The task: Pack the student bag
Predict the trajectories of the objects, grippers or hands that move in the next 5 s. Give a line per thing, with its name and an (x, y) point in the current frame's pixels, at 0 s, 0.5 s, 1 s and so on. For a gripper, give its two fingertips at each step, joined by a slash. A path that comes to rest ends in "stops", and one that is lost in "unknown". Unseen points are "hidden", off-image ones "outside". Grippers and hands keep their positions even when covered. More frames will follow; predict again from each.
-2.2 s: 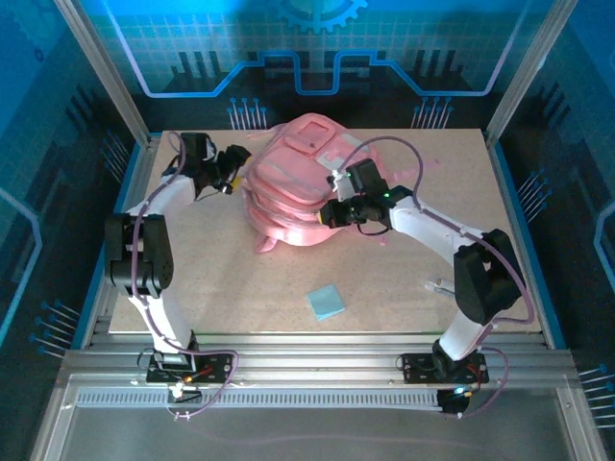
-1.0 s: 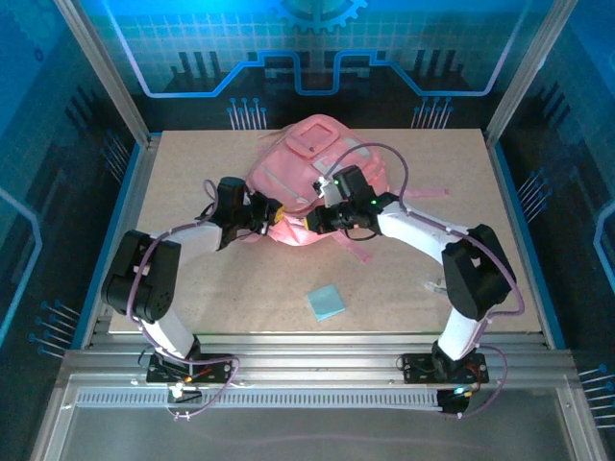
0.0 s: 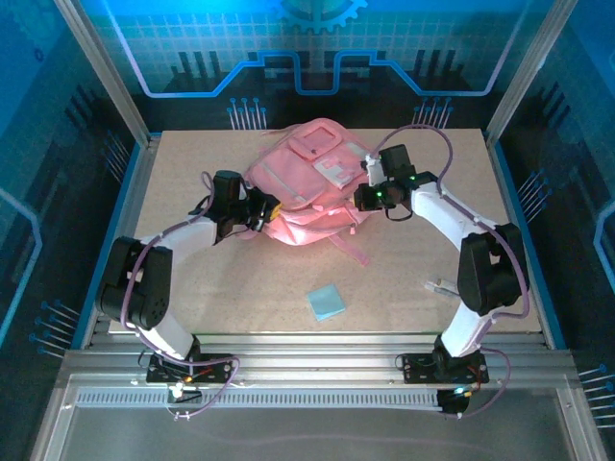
pink backpack: (309, 181) (309, 182) (309, 185) (310, 184) (312, 182) (313, 181) (316, 184) (318, 186) (321, 189) (325, 188) (328, 188)
robot's left gripper: (278, 206)/(279, 205) (270, 209)/(276, 195) (263, 205)/(268, 198) (276, 220)/(280, 215) (266, 218)/(275, 211) (276, 222)/(288, 215) (295, 222)/(310, 216) (291, 225)/(299, 223) (286, 216)/(302, 214) (288, 211)/(302, 211) (298, 213)/(298, 213)
robot's right gripper: (358, 201)/(358, 201) (352, 198)/(369, 197) (303, 206)/(321, 205) (283, 223)/(300, 224) (332, 191)/(344, 193) (323, 186)/(323, 186) (316, 185)/(316, 185) (316, 190)/(317, 190) (323, 191)/(323, 191) stops

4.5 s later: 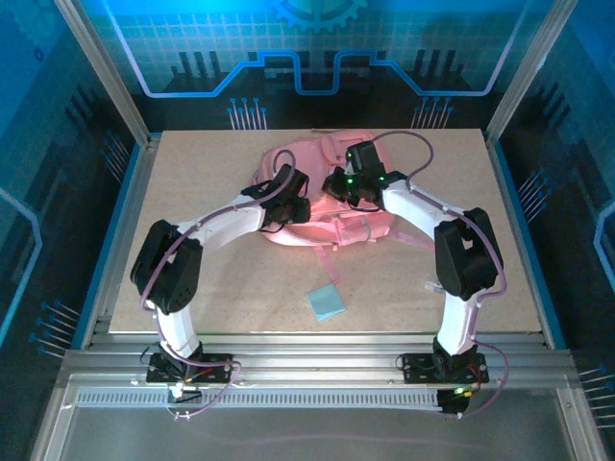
robot's left gripper: (288, 211)/(302, 211) (298, 213)/(298, 213) (282, 205)/(282, 205) (299, 208)/(299, 208) (335, 217)/(335, 217) (337, 222)/(337, 222) (301, 218)/(301, 218) (309, 216)/(309, 216) (346, 220)/(346, 220) (323, 220)/(323, 220) (283, 206)/(294, 206)
robot's right gripper: (324, 188)/(324, 188) (327, 190)/(327, 190) (335, 186)/(335, 186) (335, 172)/(336, 173) (354, 177)/(371, 187) (339, 195)/(347, 201) (343, 198)/(344, 198) (347, 167)/(358, 174) (358, 176)/(372, 185) (359, 188)/(359, 188) (350, 177)/(350, 177)

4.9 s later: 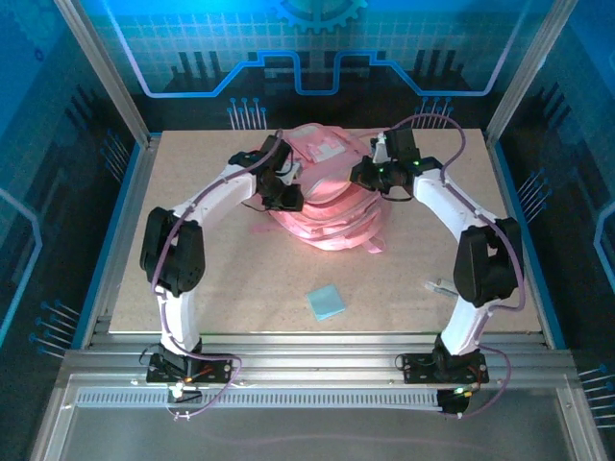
light blue sticky note pad: (326, 302) (326, 302) (326, 302) (324, 304) (325, 301) (339, 266) (373, 243) (397, 240) (397, 235) (385, 225) (364, 208)
robot's left gripper: (293, 208)/(297, 209) (262, 208)/(291, 200) (240, 211)/(265, 195) (242, 217)/(264, 199) (244, 215)/(266, 197) (256, 202)/(281, 190) (295, 183)/(324, 186) (323, 194)/(345, 210) (331, 196)/(331, 196) (324, 184)/(324, 184) (321, 172)/(321, 172)
robot's right gripper: (352, 178)/(352, 178) (334, 199)/(359, 204) (313, 286)/(342, 269) (309, 310)/(338, 291) (311, 310)/(333, 298) (325, 269)/(348, 264) (366, 232)/(388, 237) (396, 228)/(416, 238) (393, 225)/(412, 235) (380, 207)/(397, 218) (349, 181)/(365, 192)

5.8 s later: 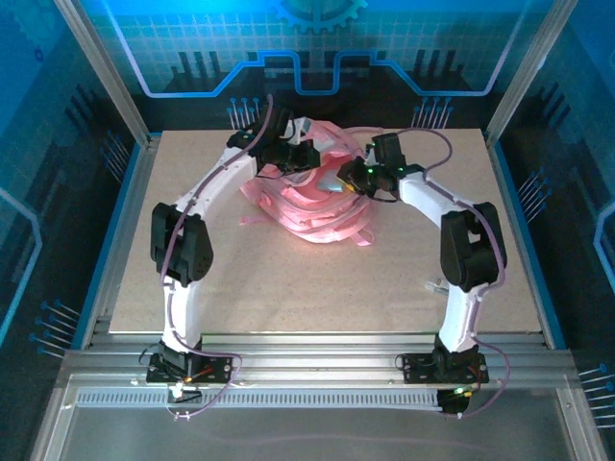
small clear plastic case: (449, 289) (449, 289) (449, 289) (449, 289) (449, 289) (449, 289) (449, 289) (449, 289) (448, 287) (442, 261) (437, 244)
robot's left gripper: (320, 164)/(320, 164) (318, 166)/(318, 166) (318, 168)/(318, 168) (325, 170)/(325, 170) (327, 172)/(327, 172) (332, 174)/(332, 174) stops
robot's right gripper: (338, 176)/(343, 181) (328, 167)/(331, 170) (327, 175)/(332, 178) (339, 187)/(347, 191) (321, 184)/(328, 187) (369, 199)/(395, 211) (424, 268)/(448, 294) (430, 274)/(444, 306) (430, 270)/(450, 298) (430, 233)/(454, 257) (426, 233)/(454, 250)

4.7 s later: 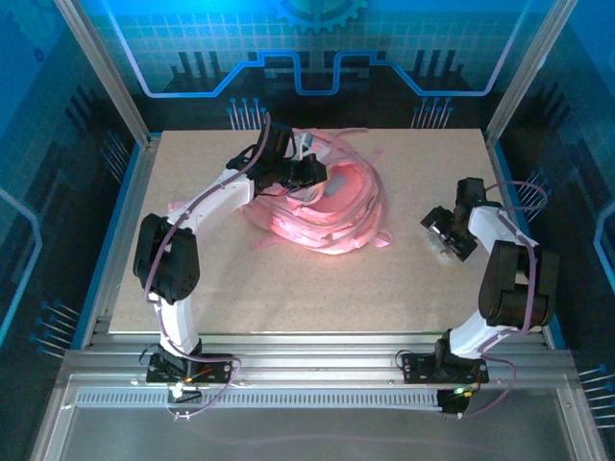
small clear plastic case: (438, 244) (433, 243) (418, 238) (406, 230) (394, 221) (341, 198) (336, 187) hidden hidden hidden hidden
robot's left gripper: (328, 177)/(328, 177) (328, 177)/(328, 177) (327, 177)/(327, 177) (327, 178)/(327, 178) (327, 175)/(327, 175) (325, 173)/(325, 173) (324, 173)/(324, 173) (324, 174)/(333, 169) (285, 186)/(300, 175) (256, 200)/(267, 189) (258, 205)/(267, 196)
robot's right gripper: (429, 227)/(453, 250) (419, 236)/(448, 249) (410, 241)/(435, 247) (414, 238)/(428, 240) (387, 214)/(400, 220) (334, 190)/(347, 201) (324, 179)/(330, 185) (337, 197)/(349, 202) (300, 229)/(320, 231) (288, 216)/(309, 225) (300, 218)/(311, 224)

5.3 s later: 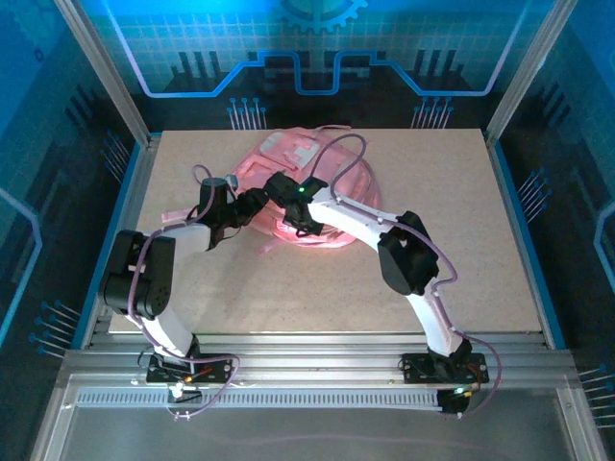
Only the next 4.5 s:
pink backpack: (307, 187) (315, 186) (318, 193) (314, 201) (314, 202) (316, 202) (310, 199) (303, 195) (292, 194) (288, 194)
robot's left gripper: (258, 206)/(267, 197) (263, 189)/(272, 180) (259, 183)/(269, 171) (266, 204)/(278, 192) (279, 211)/(279, 211) (282, 213)/(282, 213) (276, 211)/(276, 211) (264, 201)/(264, 201) (236, 184)/(249, 172) (259, 216)/(268, 199)
robot's right gripper: (309, 222)/(309, 222) (322, 229)/(322, 229) (320, 230)/(320, 230) (283, 233)/(283, 233) (287, 241)/(287, 241) (317, 244)/(317, 244) (365, 226)/(365, 226) (355, 215)/(355, 215) (296, 226)/(296, 226) (286, 234)/(286, 234)

